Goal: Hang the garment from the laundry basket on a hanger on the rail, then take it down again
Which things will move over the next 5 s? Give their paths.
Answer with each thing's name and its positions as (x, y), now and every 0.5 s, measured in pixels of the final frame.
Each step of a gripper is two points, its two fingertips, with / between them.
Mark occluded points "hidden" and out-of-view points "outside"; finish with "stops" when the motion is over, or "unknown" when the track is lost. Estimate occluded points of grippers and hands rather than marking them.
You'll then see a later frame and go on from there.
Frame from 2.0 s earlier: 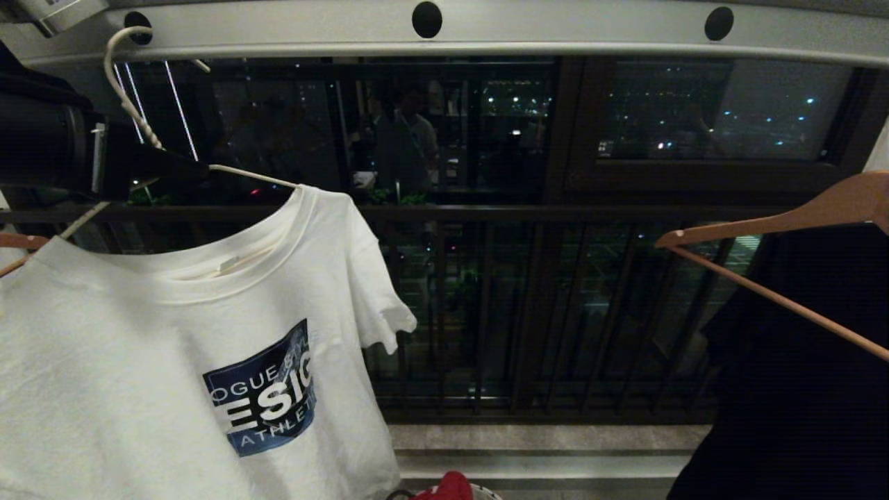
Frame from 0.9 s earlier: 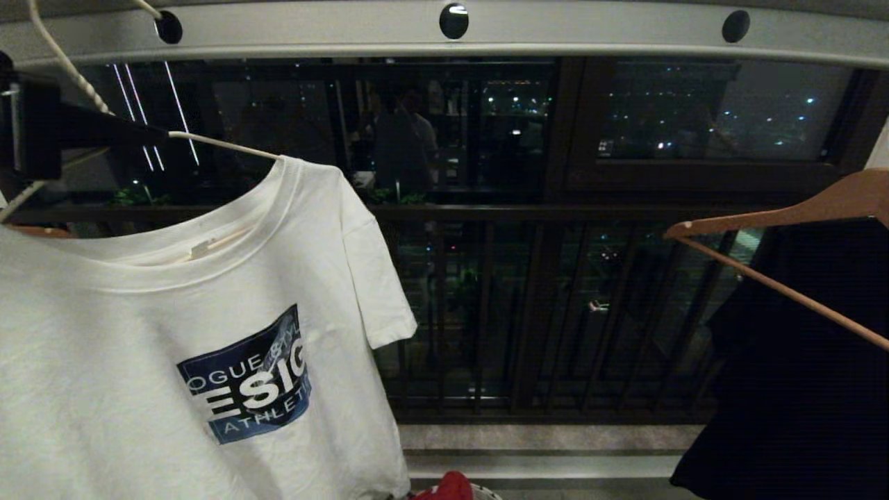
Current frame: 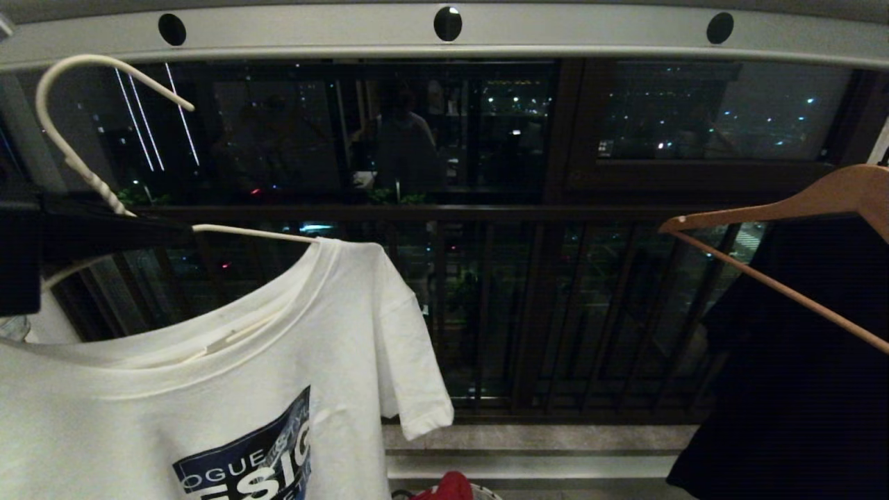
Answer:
white printed T-shirt: (236, 403) (321, 429) (387, 437) (414, 433) (405, 433) (410, 433) (409, 433) (405, 432) (404, 429) (407, 423) (410, 418)
white wire hanger: (153, 278) (264, 336) (371, 352) (412, 346) (410, 349) (408, 344) (407, 343) (405, 340) (403, 336) (406, 326) (409, 318)
robot's left gripper: (188, 223)/(192, 226) (286, 301)/(290, 304) (385, 325)/(388, 328) (421, 317)/(424, 319) (419, 320)/(423, 322) (417, 314)/(420, 316) (417, 314)/(420, 316) (412, 312)/(415, 314) (412, 307)/(415, 309) (413, 299)/(416, 301) (415, 288)/(418, 289)
robot's right gripper: outside outside outside outside outside outside outside (731, 266)/(731, 265) (566, 288)/(567, 288) (515, 315)/(516, 314) (484, 322)/(519, 317)

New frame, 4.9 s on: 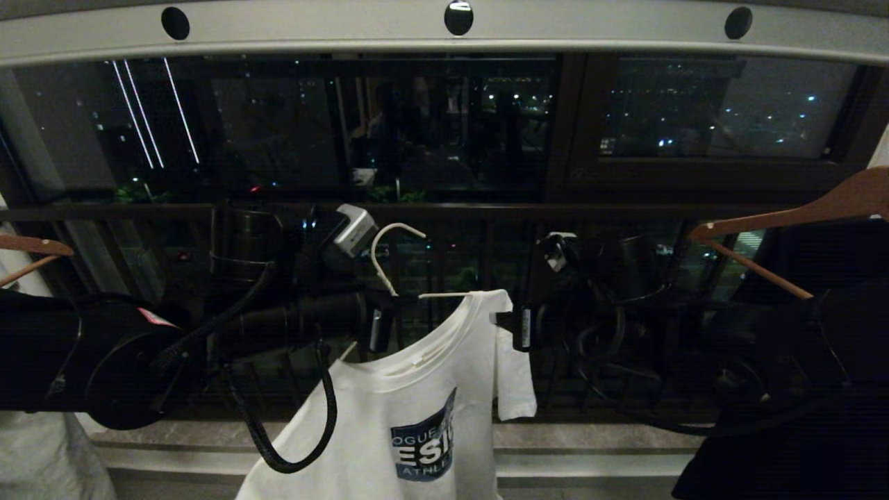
white printed T-shirt: (408, 419) (414, 414) (421, 417) (422, 414) (419, 411) (426, 409) (427, 417) (428, 425) (433, 437) (441, 452) (453, 456)
white wire hanger: (406, 321) (417, 311) (421, 314) (418, 310) (419, 309) (424, 315) stops
robot's left gripper: (413, 293)/(416, 295) (422, 283)/(426, 285) (428, 286)/(432, 288) (426, 281)/(430, 283) (426, 281)/(430, 283) (430, 290)/(434, 292) (431, 290)/(435, 292) (431, 288)/(435, 289) (434, 282)/(438, 283) (433, 282)/(437, 283) (431, 260)/(435, 260)
robot's right gripper: (492, 320)/(518, 317) (473, 319)/(522, 313) (473, 311)/(530, 306) (483, 305)/(540, 303) (499, 296)/(532, 295) (522, 280)/(524, 280) (551, 265)/(552, 265) (526, 293)/(527, 293) (487, 326)/(488, 326) (476, 334)/(477, 334) (461, 356)/(462, 356)

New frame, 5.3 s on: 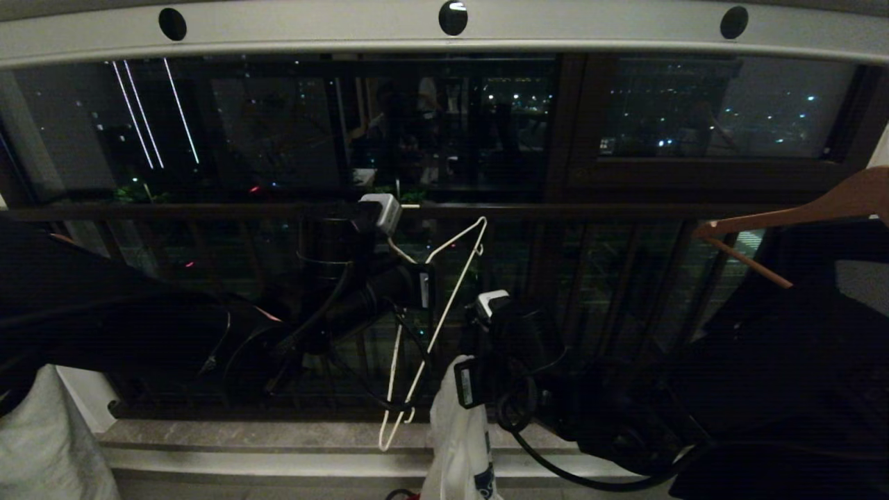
white printed T-shirt: (461, 453) (459, 463) (454, 474) (448, 485) (444, 492) stops
white wire hanger: (425, 311) (410, 313) (405, 315) (402, 316) (397, 320) (379, 344) (350, 371) (333, 381) (326, 381) (311, 386) (255, 390)
robot's left gripper: (426, 261)/(430, 262) (412, 264)/(416, 264) (410, 260)/(414, 260) (406, 257)/(410, 258) (404, 268)/(408, 268) (398, 286)/(402, 287) (387, 315)/(391, 317) (365, 324)/(369, 326) (363, 321)/(367, 323) (356, 330)/(360, 333) (299, 327)/(304, 330)
robot's right gripper: (465, 364)/(466, 363) (465, 385)/(466, 384) (460, 405)/(477, 397) (451, 416)/(489, 395) (477, 396)/(478, 395) (536, 362)/(537, 361) (668, 358)/(670, 357) outside outside outside outside

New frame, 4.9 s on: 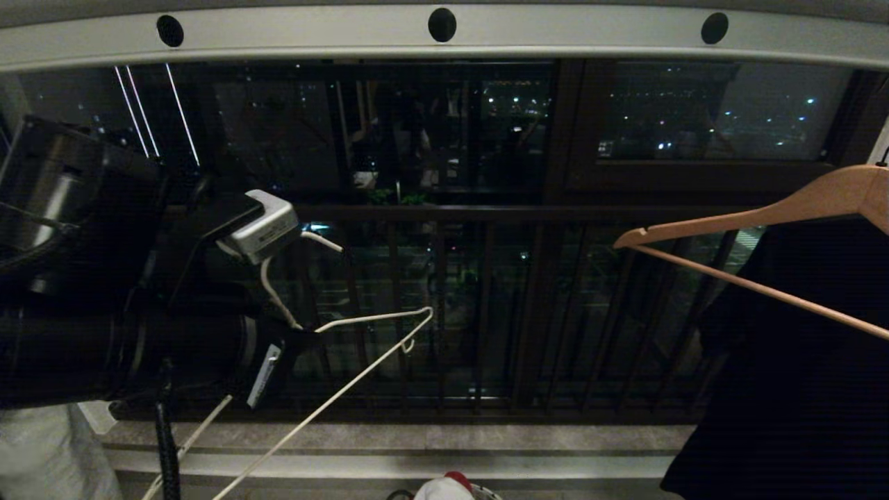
white wire hanger: (278, 389) (193, 391) (149, 336) (132, 269) (137, 236) (158, 226) (182, 219) (199, 225) (217, 223) (235, 222) (198, 242)
robot's left gripper: (317, 329)/(321, 332) (216, 344)/(221, 347) (154, 296)/(159, 298) (142, 205)/(148, 205) (159, 153)/(165, 153) (197, 151)/(203, 152) (216, 148)/(222, 148) (231, 163)/(236, 164) (239, 177)/(245, 177) (230, 186)/(254, 189) (205, 176)/(269, 184)

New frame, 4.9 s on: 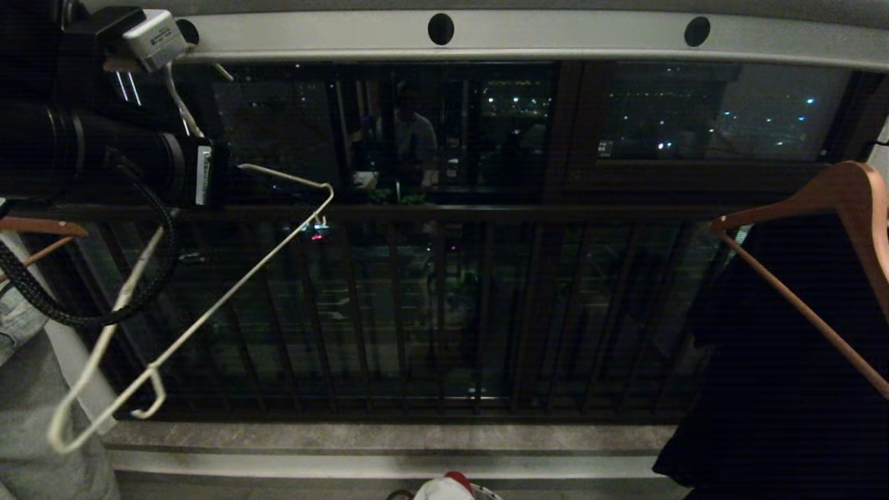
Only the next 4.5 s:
white wire hanger: (195, 243) (215, 240) (182, 259) (167, 260) (166, 262) (191, 244) (183, 249) (183, 251) (190, 248) (197, 245)
robot's left gripper: (208, 178)/(269, 186) (150, 152)/(237, 161) (45, 129)/(122, 134) outside outside outside outside stops

